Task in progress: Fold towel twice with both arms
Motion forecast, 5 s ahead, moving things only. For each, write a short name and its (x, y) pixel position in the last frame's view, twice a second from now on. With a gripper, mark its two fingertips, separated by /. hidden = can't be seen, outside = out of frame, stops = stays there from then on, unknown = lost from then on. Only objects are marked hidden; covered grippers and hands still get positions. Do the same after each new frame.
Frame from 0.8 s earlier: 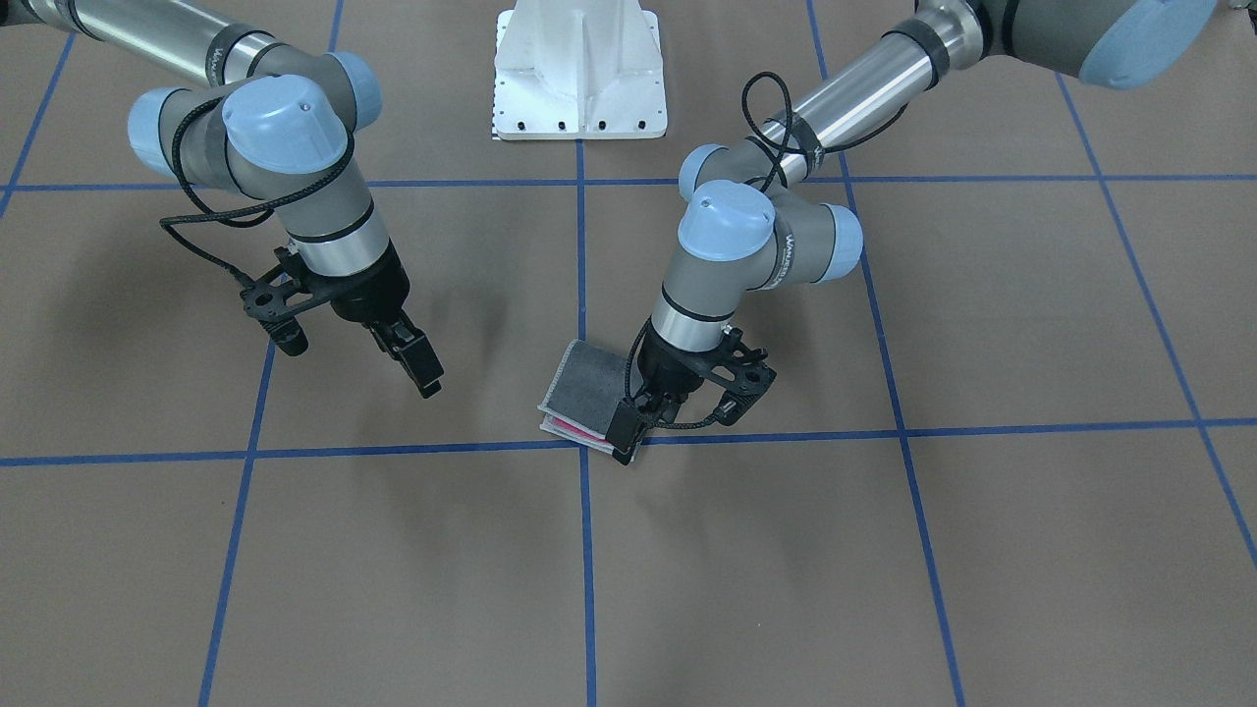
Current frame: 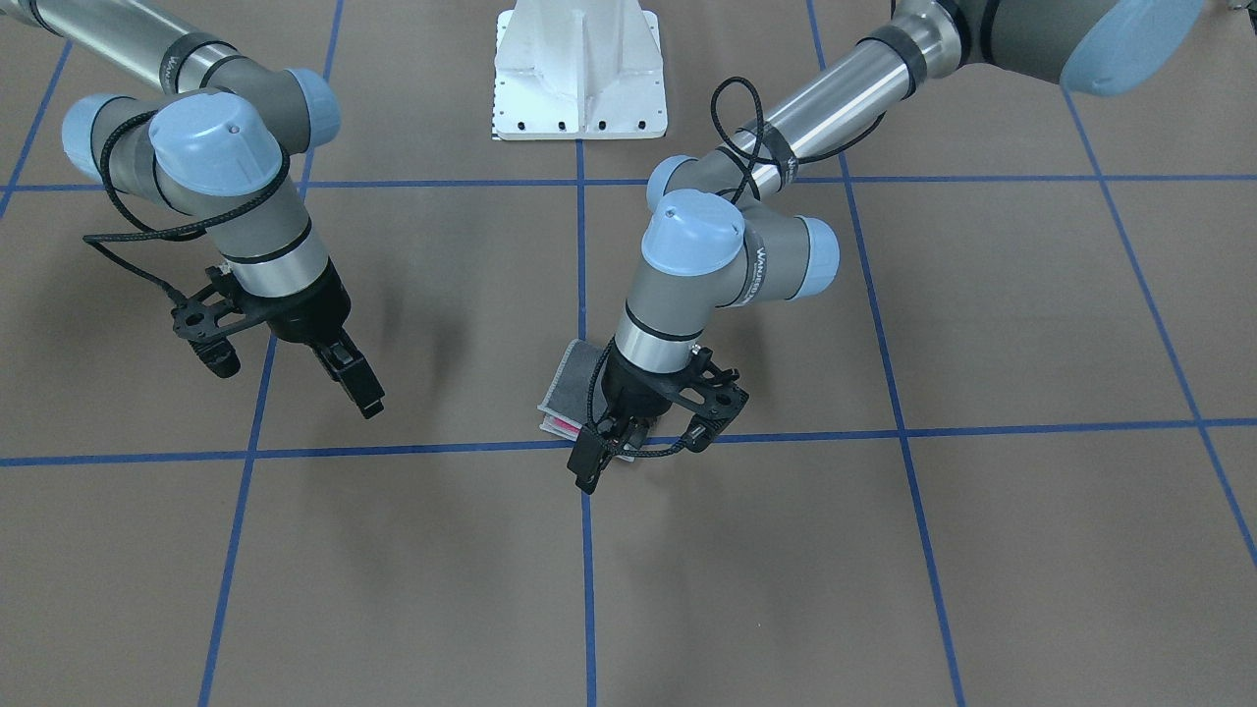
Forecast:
robot's left gripper: (631, 447)/(586, 486) (611, 454)/(564, 493) (593, 436)/(547, 473) (613, 452)/(567, 492) (631, 465)/(587, 504) (659, 481)/(616, 522) (716, 464)/(672, 504) (926, 368)/(859, 382) (1092, 292)/(1012, 286) (1201, 244)/(1122, 227) outside/(1185, 209)
robot's right gripper: (374, 410)/(338, 365) (371, 410)/(335, 365) (368, 411)/(332, 365) (367, 412)/(331, 366) (362, 410)/(326, 364) (365, 409)/(328, 363) (336, 421)/(296, 375) (218, 425)/(162, 390) (41, 374)/outside outside outside

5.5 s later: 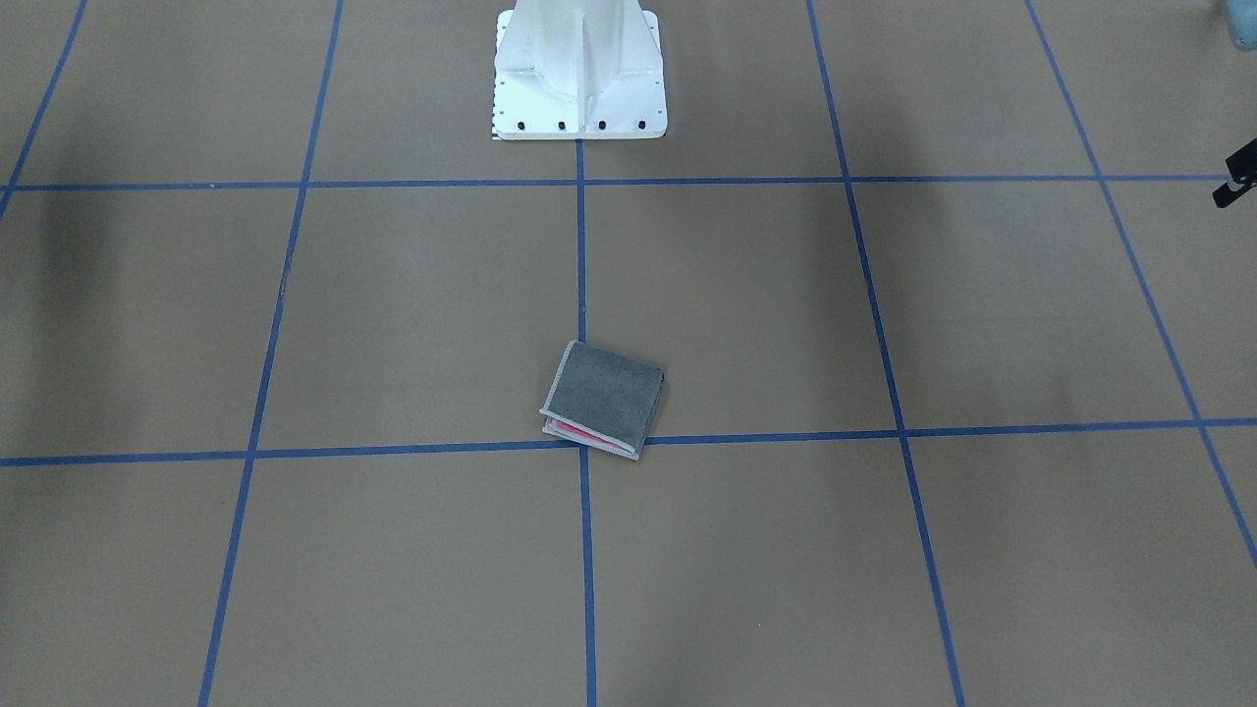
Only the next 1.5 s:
robot's left gripper: outside/(1217, 203) outside/(1235, 211) stops

